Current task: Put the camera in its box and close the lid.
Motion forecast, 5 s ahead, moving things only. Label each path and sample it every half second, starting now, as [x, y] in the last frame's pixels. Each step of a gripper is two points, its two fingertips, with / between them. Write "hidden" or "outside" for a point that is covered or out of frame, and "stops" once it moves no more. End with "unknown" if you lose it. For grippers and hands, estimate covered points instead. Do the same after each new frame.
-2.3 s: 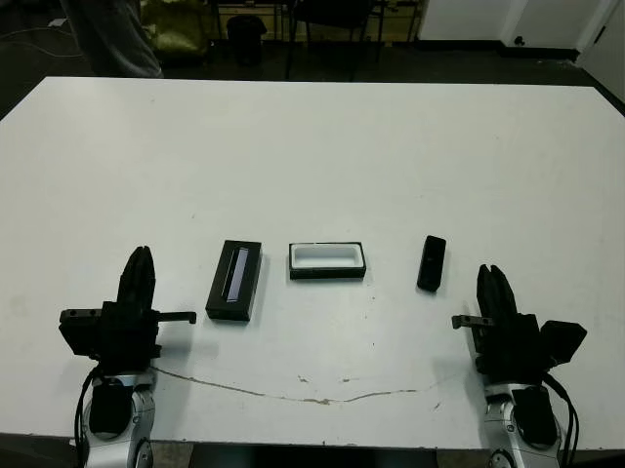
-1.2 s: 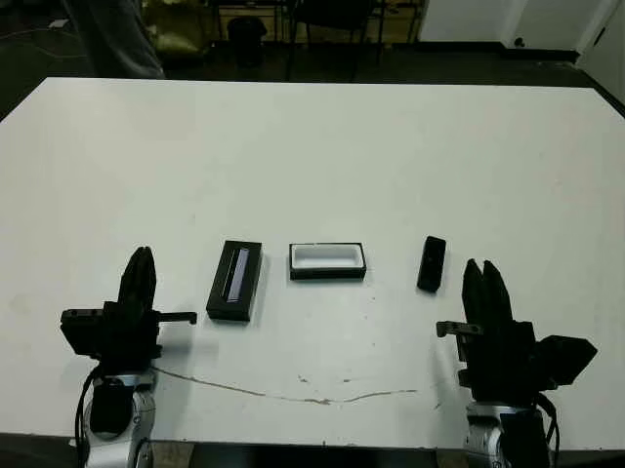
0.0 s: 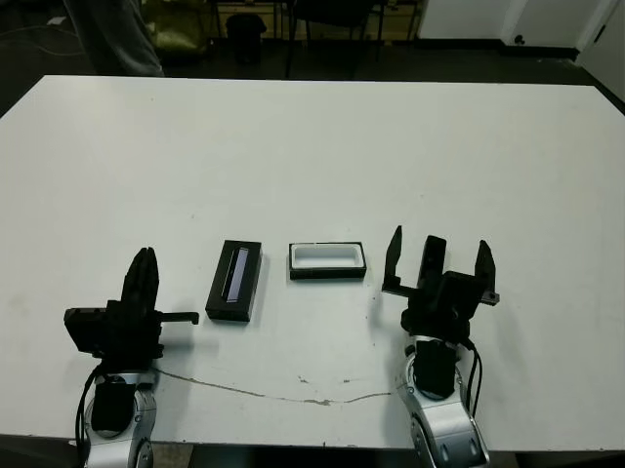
black pocket camera: [432, 263] [432, 263] [432, 263] [428, 262] [428, 258] [429, 254] stops
left gripper: [144, 248]/[151, 248] [144, 248]/[151, 248] [145, 248]/[152, 248] [146, 248]/[153, 248] [147, 249]/[154, 249] [148, 250]/[156, 250] [150, 250]/[157, 250] [151, 250]/[159, 250] [152, 250]/[160, 250] stops
right gripper: [400, 225]/[482, 240] [405, 225]/[483, 243] [408, 234]/[483, 251] [416, 229]/[466, 242] [418, 237]/[454, 245] [419, 247]/[444, 252] [406, 261]/[436, 262] [389, 275]/[430, 272] [372, 289]/[423, 282] [389, 257]/[463, 259] [399, 235]/[484, 246]

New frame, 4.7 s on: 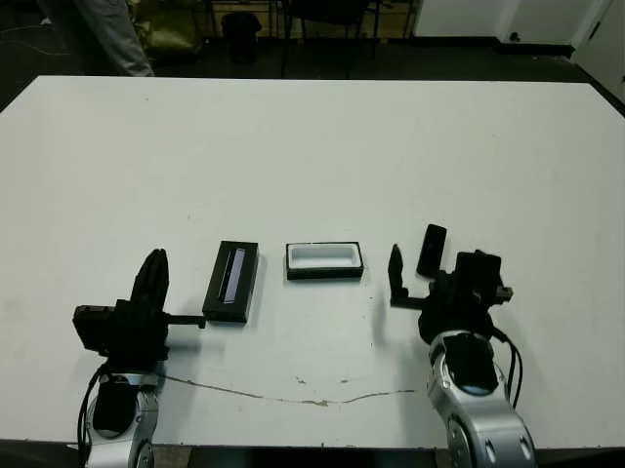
black pocket camera: [432, 251] [432, 251] [432, 251] [432, 251] [432, 251] [434, 254] [419, 275] [436, 287] [435, 233] [411, 179] [369, 200]
right gripper: [395, 244]/[478, 250] [397, 240]/[480, 250] [398, 245]/[473, 253] [408, 237]/[473, 249] [422, 237]/[447, 245] [425, 241]/[449, 248] [407, 261]/[435, 267] [420, 277]/[449, 272] [419, 233]/[447, 216] [398, 188]/[416, 160] [358, 210]/[363, 179]

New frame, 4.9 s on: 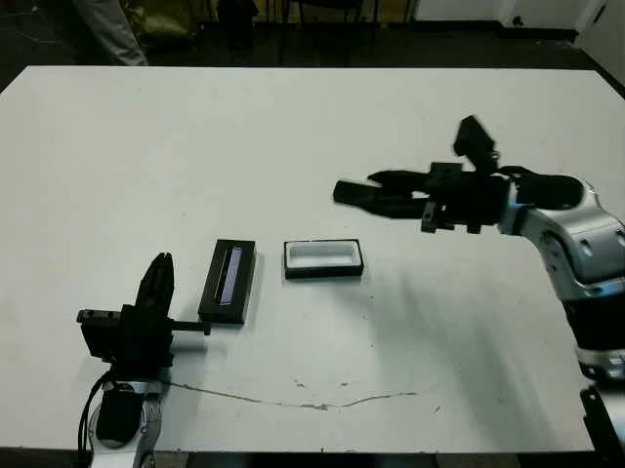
black pocket camera: [373, 198] [354, 211] [334, 223] [336, 236] [338, 240] [335, 237] [330, 242] [331, 248] [324, 253] [318, 254] [319, 254]
right gripper: [361, 208]/[367, 176] [344, 221]/[345, 191] [327, 235]/[323, 206] [330, 248]/[326, 219] [331, 252]/[327, 224] [328, 249]/[323, 222] [323, 253]/[317, 227] [325, 258]/[320, 233] [321, 263]/[317, 239] [313, 265]/[309, 241] [304, 276]/[299, 242]

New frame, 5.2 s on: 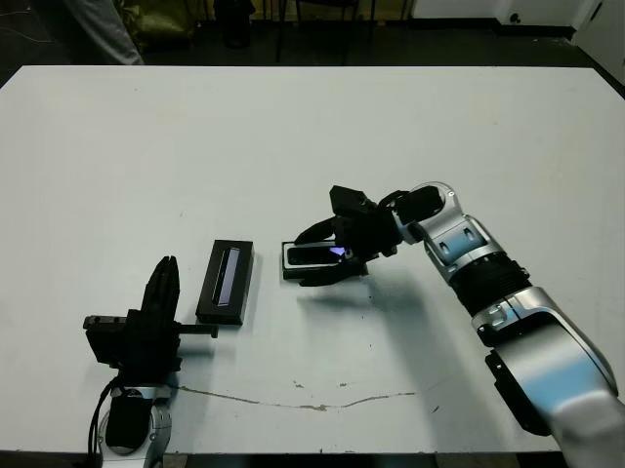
black pocket camera: [320, 254] [320, 254] [320, 254] [320, 254] [315, 254] [309, 254] [308, 254] [311, 254] [314, 254] stops
black box lid: [226, 282] [226, 282] [226, 282] [226, 282] [220, 283] [212, 285] [209, 286] [213, 284] [218, 283] [222, 283] [225, 283]
left gripper: [166, 255]/[174, 255] [167, 255]/[174, 255] [167, 256]/[174, 256] [163, 268]/[171, 268] [169, 271]/[177, 271] [180, 276]/[206, 278] [163, 286]/[236, 295] [151, 286]/[238, 293] [155, 281]/[239, 290] [161, 275]/[243, 291] [168, 273]/[250, 292]
right gripper: [299, 284]/[294, 243] [329, 243]/[327, 177] [359, 154]/[405, 111] [413, 205]/[427, 196] [422, 225]/[433, 223] [421, 234]/[432, 232] [416, 235]/[428, 233] [414, 235]/[425, 233] [410, 237]/[421, 235] [404, 240]/[415, 238] [400, 243]/[411, 242]

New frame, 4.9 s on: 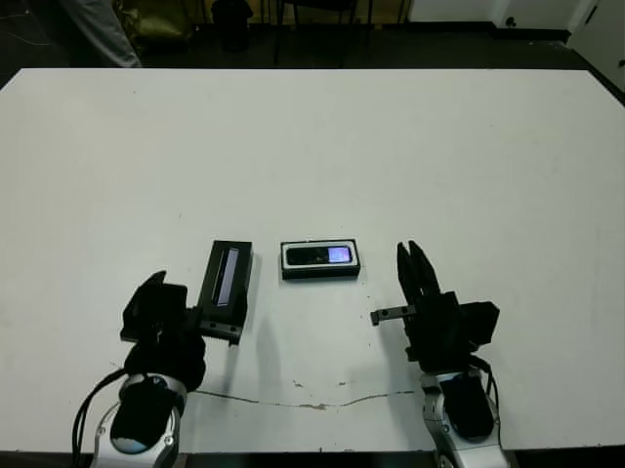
black box lid: [225, 283] [225, 283] [225, 283] [225, 283] [225, 283] [225, 283] [208, 273] [206, 240] [228, 161] [258, 171] [289, 206]
left gripper: [165, 271]/[246, 292] [178, 278]/[260, 291] [174, 285]/[256, 293] [172, 288]/[254, 297] [181, 291]/[261, 300] [189, 292]/[248, 299] [177, 284]/[223, 299] [165, 254]/[212, 272] [177, 159]/[220, 204] [212, 159]/[242, 209] [251, 185]/[268, 235]
right gripper: [400, 243]/[411, 241] [399, 245]/[410, 244] [398, 248]/[409, 246] [397, 248]/[408, 247] [398, 249]/[408, 247] [399, 249]/[409, 248] [402, 249]/[412, 248] [402, 254]/[413, 252] [405, 257]/[415, 255] [427, 246]/[438, 244] [454, 232]/[466, 231]

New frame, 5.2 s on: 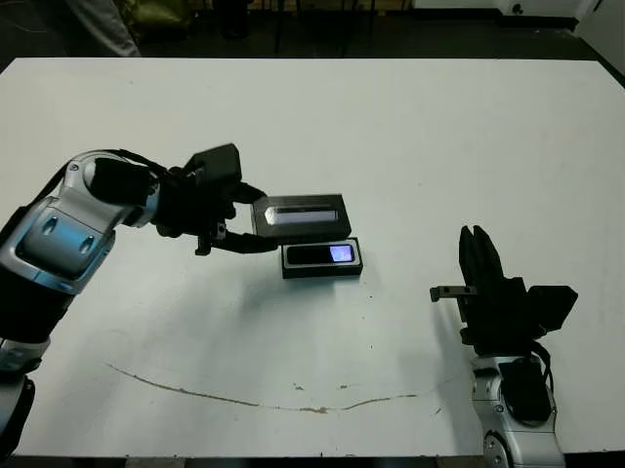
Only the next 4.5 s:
black box lid: [302, 219] [317, 227] [333, 235] [336, 240] [331, 243] [325, 246] [321, 248] [319, 250] stops
left gripper: [267, 196]/[278, 245] [285, 202]/[294, 250] [302, 207]/[310, 254] [306, 211]/[313, 258] [301, 214]/[307, 260] [296, 216]/[300, 261] [291, 218]/[296, 266] [287, 218]/[294, 272] [283, 218]/[291, 278] [282, 225]/[289, 288]
right gripper: [465, 226]/[477, 225] [461, 230]/[472, 229] [457, 234]/[468, 233] [454, 237]/[465, 236] [453, 240]/[465, 239] [453, 242]/[464, 241] [453, 244]/[465, 243] stops

